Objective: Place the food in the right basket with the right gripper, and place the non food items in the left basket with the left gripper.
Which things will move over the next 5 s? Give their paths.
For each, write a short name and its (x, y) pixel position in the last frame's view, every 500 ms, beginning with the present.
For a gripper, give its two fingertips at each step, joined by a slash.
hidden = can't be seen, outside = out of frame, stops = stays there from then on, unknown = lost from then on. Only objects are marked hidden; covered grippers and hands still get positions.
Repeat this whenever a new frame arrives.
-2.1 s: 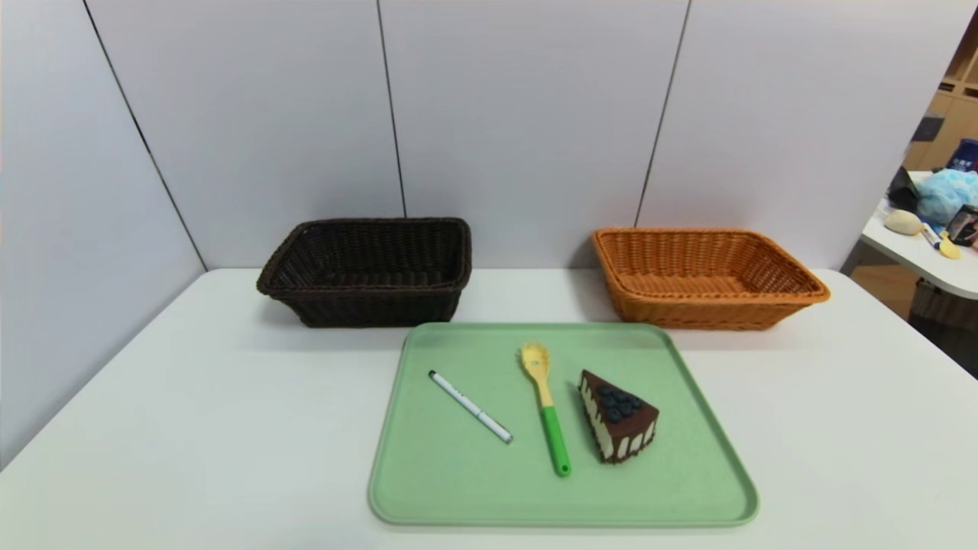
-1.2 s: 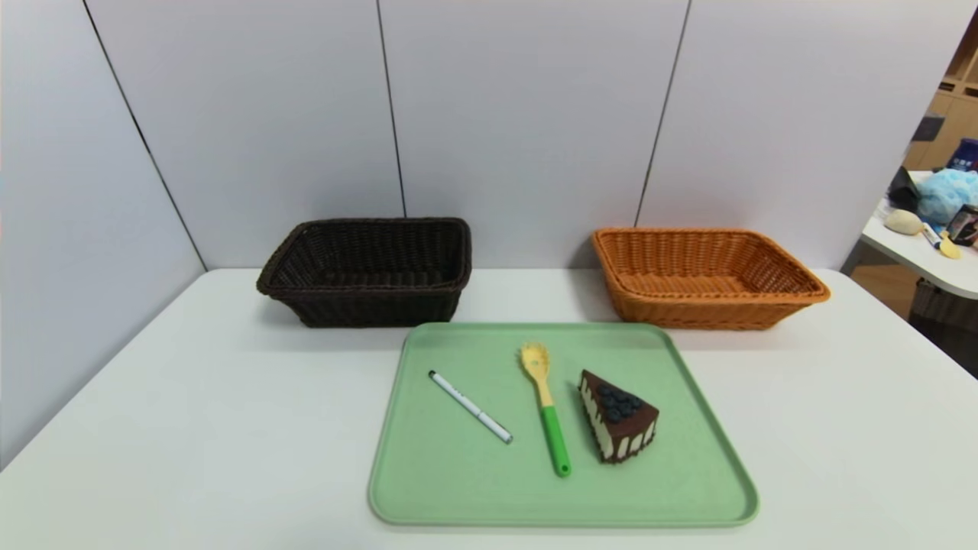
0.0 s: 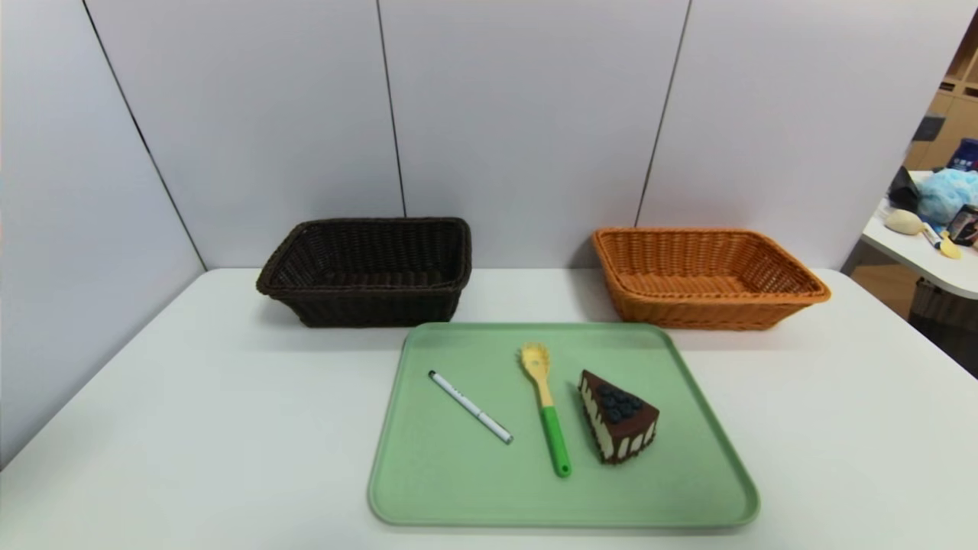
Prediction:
chocolate cake slice: (619, 416) (619, 416) (619, 416) (619, 416) (619, 416) (619, 416) (619, 416) (621, 416) (619, 387) (614, 352) (610, 316)
robot's left gripper: outside (32, 170)/(143, 174) (143, 233)/(241, 241) (164, 244)/(258, 253) (167, 256)/(260, 265) (173, 262)/(266, 272) (174, 257)/(267, 267) (185, 253)/(275, 263) (191, 255)/(281, 266) stops
robot's right gripper: outside (896, 69)/(975, 69) (691, 298)/(761, 266) (617, 421)/(680, 372) (586, 442)/(648, 398) (585, 432)/(650, 396) (588, 439)/(651, 402) (606, 436)/(640, 416) (613, 440)/(643, 423) (608, 429)/(638, 413) (596, 354)/(628, 340)

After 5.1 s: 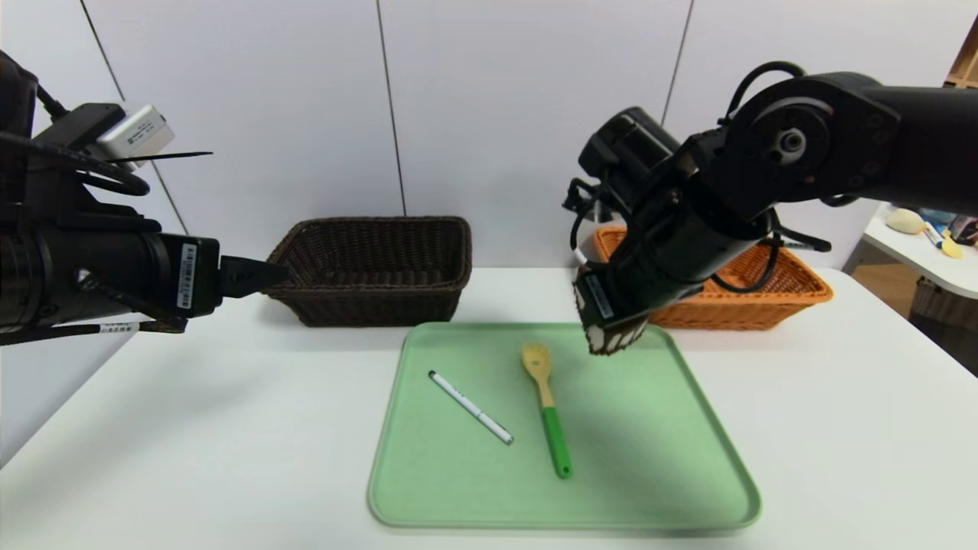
chocolate cake slice: (610, 312) (642, 280) (674, 249) (698, 238) (706, 266) (703, 266) (682, 283) stops
robot's left gripper: (192, 257)/(282, 268) (192, 264)/(282, 275) (200, 275)/(289, 285) (200, 276)/(289, 286) (195, 282)/(284, 292) (193, 284)/(283, 293) (191, 283)/(281, 293) (186, 286)/(277, 295) (170, 283)/(264, 293) (148, 298)/(245, 309) (167, 308)/(262, 323)
robot's right gripper: (595, 338)/(627, 325) (614, 242)/(648, 236) (674, 215)/(705, 223) (687, 234)/(711, 252) (694, 264)/(717, 282) (692, 265)/(720, 288) (686, 259)/(728, 292) (692, 210)/(745, 247) (706, 171)/(783, 191) (750, 287)/(836, 270) (772, 359)/(858, 331)

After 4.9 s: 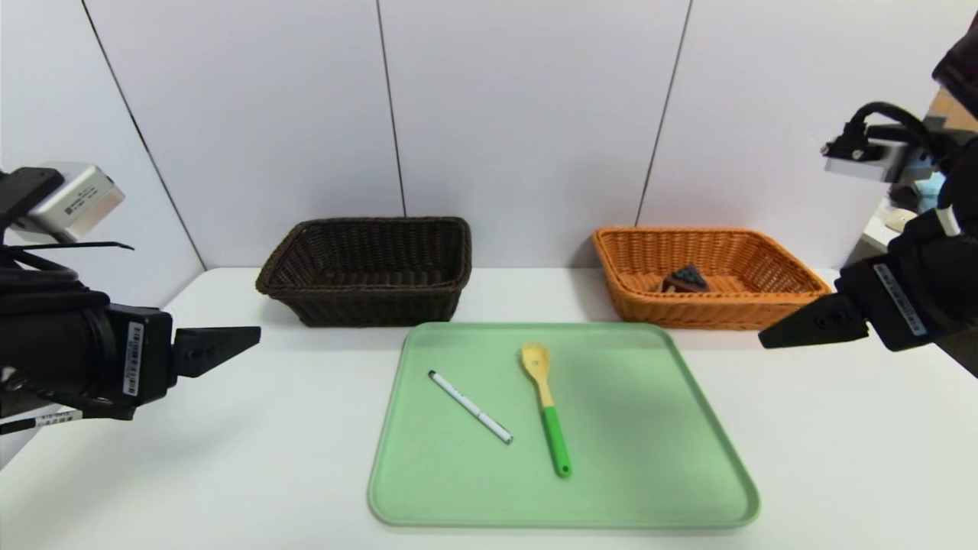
robot's left gripper: (160, 313)/(255, 327) (201, 288)/(294, 303) (275, 297)/(367, 298) (349, 332)/(437, 333) (399, 371)/(490, 356) (424, 396)/(512, 370) (431, 416)/(513, 385) (421, 413)/(496, 382) (423, 418)/(495, 390) (421, 423)/(494, 397) (416, 424)/(491, 403)
robot's right gripper: (775, 353)/(861, 325) (777, 385)/(864, 359) (786, 394)/(874, 368) (787, 405)/(875, 378) (796, 404)/(886, 380) (801, 411)/(891, 388) (799, 408)/(889, 387) (785, 394)/(873, 374) (781, 397)/(868, 377) (775, 392)/(861, 373) (770, 390)/(855, 371)

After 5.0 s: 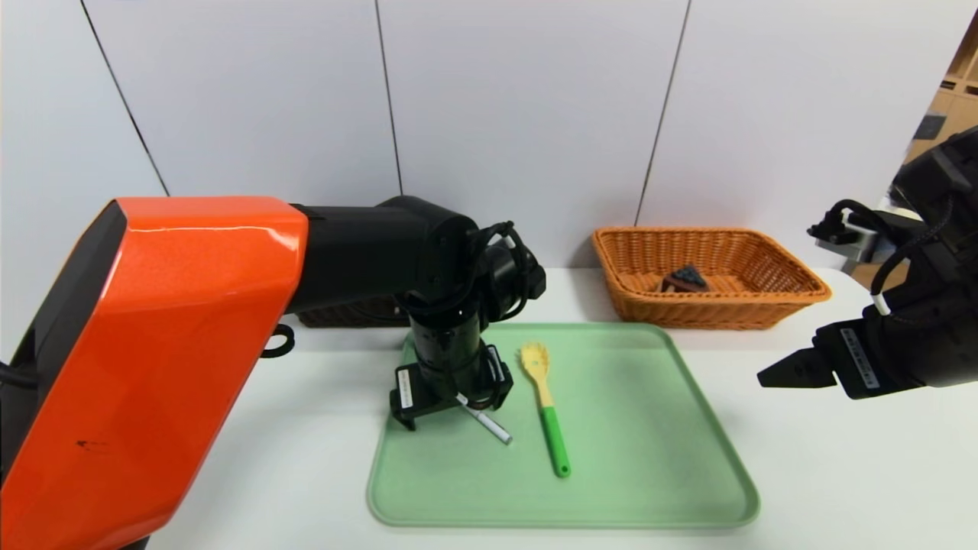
white marker pen: (471, 406) (468, 409) (459, 422) (458, 432) (463, 435) (481, 427) (501, 377) (468, 304) (391, 238) (368, 228) (352, 236)
robot's left gripper: (416, 424)/(491, 403) (421, 424)/(485, 407) (450, 416)/(460, 413) (454, 415)/(456, 414) (458, 415)/(461, 414) (475, 402)/(478, 401) (503, 354)/(506, 354) (455, 263)/(458, 262) (387, 209)/(390, 208) (367, 192)/(369, 191) (341, 217)/(344, 216)
robot's right gripper: (770, 390)/(855, 371) (769, 389)/(854, 370) (767, 390)/(853, 369) (768, 389)/(853, 369) (769, 390)/(854, 370) (768, 391)/(853, 370) (761, 395)/(845, 373) (760, 393)/(844, 371) (740, 342)/(823, 325) (746, 349)/(830, 332) (755, 343)/(841, 327)

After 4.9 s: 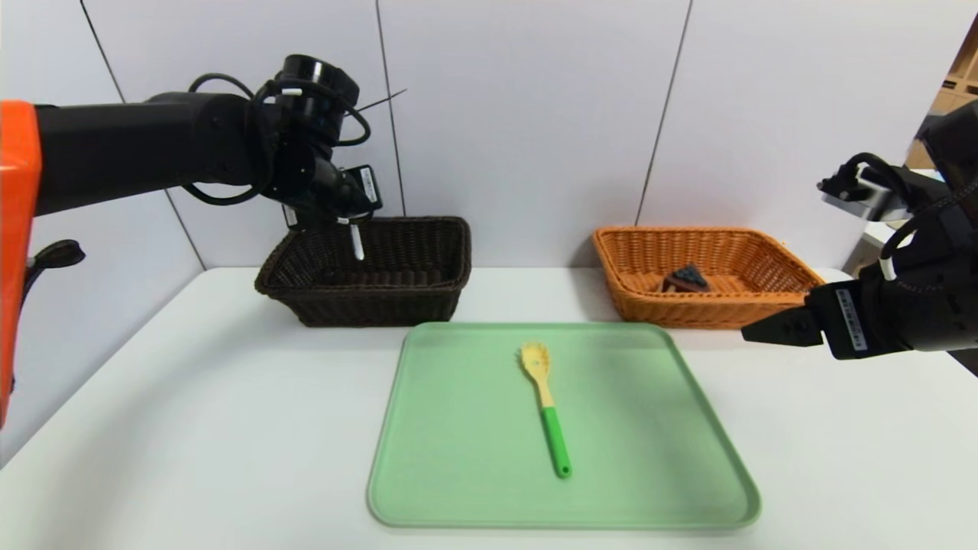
white marker pen: (353, 231) (348, 252) (343, 273) (339, 290) stops
robot's left gripper: (348, 210)/(351, 209) (333, 230)/(349, 225) (320, 236)/(364, 222) (344, 230)/(403, 215) (430, 252)/(504, 239) (473, 317)/(554, 313) (487, 365)/(566, 368) (492, 382)/(570, 389) (489, 388)/(567, 396) (484, 393)/(562, 404) (483, 396)/(560, 407)
robot's right gripper: (753, 344)/(839, 327) (757, 347)/(842, 330) (758, 351)/(844, 334) (759, 354)/(845, 337) (769, 361)/(856, 343) (776, 375)/(864, 356) (775, 387)/(861, 367) (768, 388)/(852, 368) (768, 382)/(853, 363) (773, 380)/(859, 361) (775, 378)/(861, 359)

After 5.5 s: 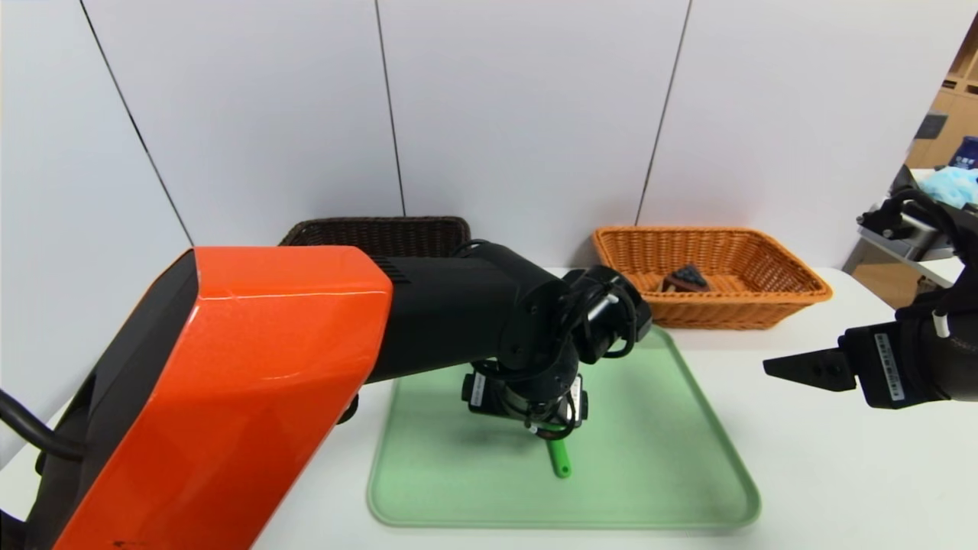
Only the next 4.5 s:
wooden spoon with green handle: (546, 408) (535, 408) (524, 408) (525, 403) (531, 397) (507, 342) (471, 269) (383, 211) (340, 208) (334, 215)
robot's left gripper: (485, 397)/(562, 408) (498, 399)/(550, 406) (522, 402)/(526, 402) (525, 398)/(530, 399) (530, 392)/(535, 392) (537, 365)/(542, 365) (491, 275)/(496, 274) (382, 209)/(386, 206) (346, 214)/(348, 211) (343, 226)/(345, 223)
robot's right gripper: (774, 377)/(860, 358) (775, 377)/(861, 359) (774, 377)/(858, 359) (773, 377)/(858, 359) (772, 381)/(857, 362) (773, 383)/(857, 364) (773, 387)/(858, 368) (776, 395)/(860, 374) (787, 401)/(873, 379) (796, 396)/(883, 375)

